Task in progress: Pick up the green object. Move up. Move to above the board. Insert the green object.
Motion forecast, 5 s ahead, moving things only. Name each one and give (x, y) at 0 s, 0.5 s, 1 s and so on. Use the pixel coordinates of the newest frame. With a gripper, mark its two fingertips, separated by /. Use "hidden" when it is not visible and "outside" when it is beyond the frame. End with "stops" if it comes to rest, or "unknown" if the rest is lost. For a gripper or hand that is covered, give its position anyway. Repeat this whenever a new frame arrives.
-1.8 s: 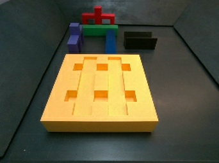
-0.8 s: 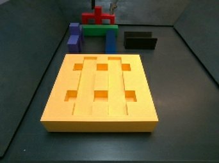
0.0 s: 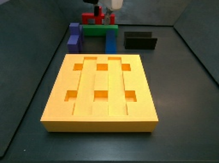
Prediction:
robot gripper: (96, 16)/(107, 24) (97, 19)/(101, 28) (95, 18)/(97, 27) (93, 17)/(93, 26) (91, 16)/(91, 25) (91, 19)/(90, 28) (90, 21)/(90, 30) (90, 24)/(89, 33) (90, 26)/(90, 35) (91, 29)/(90, 36) (91, 28)/(90, 33)

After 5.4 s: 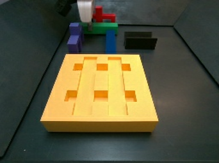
green bar block: (98, 28) (99, 29) (97, 16) (96, 6) hidden hidden hidden hidden hidden hidden (86, 8)
robot gripper: (91, 27)/(90, 31) (91, 28)/(91, 31) (91, 15)/(90, 19) (91, 5)/(90, 9) outside outside outside outside outside outside outside

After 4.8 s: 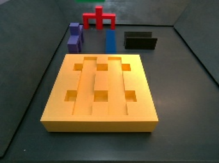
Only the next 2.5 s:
green bar block: (90, 0) (83, 20) (88, 46) (88, 69) (85, 81) (84, 84)
robot gripper: outside (71, 17)/(97, 18) (76, 46)/(100, 47) (77, 69)/(99, 70) (76, 80)/(96, 82) (75, 85)/(95, 86)

